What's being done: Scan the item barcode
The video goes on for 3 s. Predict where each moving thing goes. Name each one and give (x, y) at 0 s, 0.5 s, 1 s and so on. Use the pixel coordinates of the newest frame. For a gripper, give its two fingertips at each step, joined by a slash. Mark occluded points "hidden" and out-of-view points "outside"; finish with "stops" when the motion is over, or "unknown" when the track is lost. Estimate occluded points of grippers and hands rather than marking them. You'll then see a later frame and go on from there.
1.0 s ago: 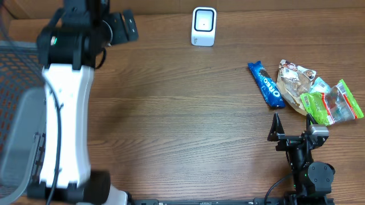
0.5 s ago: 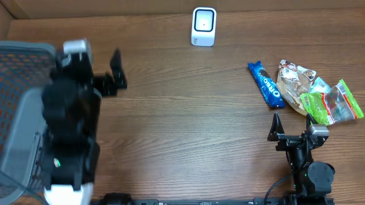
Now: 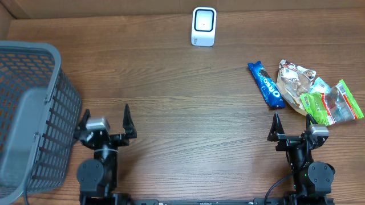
robot's left gripper: (91, 109)/(124, 105) (96, 121)/(127, 116) (98, 123)/(128, 118) stops

